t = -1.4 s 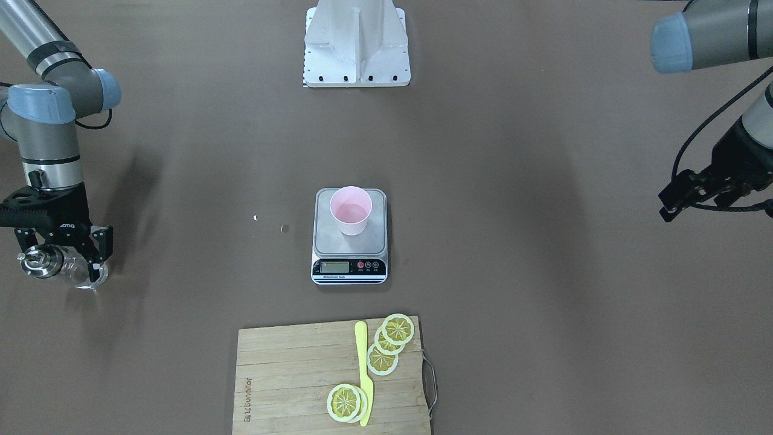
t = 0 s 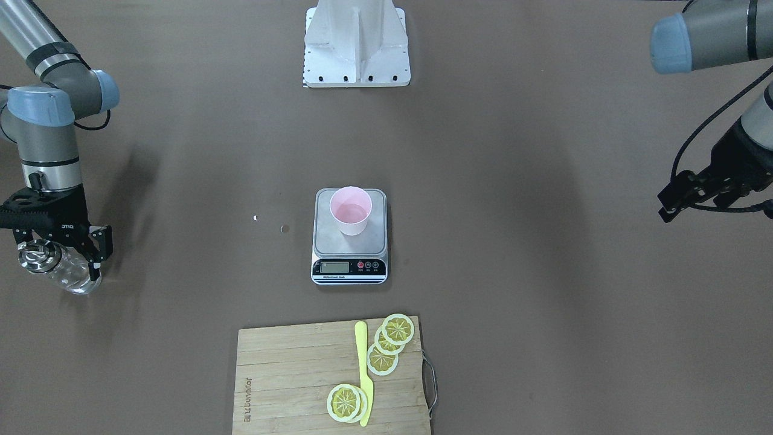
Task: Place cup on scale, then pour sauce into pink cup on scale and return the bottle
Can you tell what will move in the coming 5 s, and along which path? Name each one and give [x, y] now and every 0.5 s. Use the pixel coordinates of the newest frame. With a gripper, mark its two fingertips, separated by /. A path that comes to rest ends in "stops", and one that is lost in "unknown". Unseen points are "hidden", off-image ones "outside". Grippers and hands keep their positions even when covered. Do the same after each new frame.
robot's left gripper: [716, 207]/[665, 217] [716, 206]/[665, 217] [716, 206]/[665, 217] [716, 205]/[665, 215] [718, 200]/[667, 210] [722, 195]/[670, 204] [736, 192]/[682, 200] outside outside outside outside
robot's right gripper: [94, 280]/[51, 279] [99, 272]/[46, 272] [89, 254]/[36, 255] [85, 230]/[33, 231] [64, 187]/[14, 190] outside outside outside outside outside outside

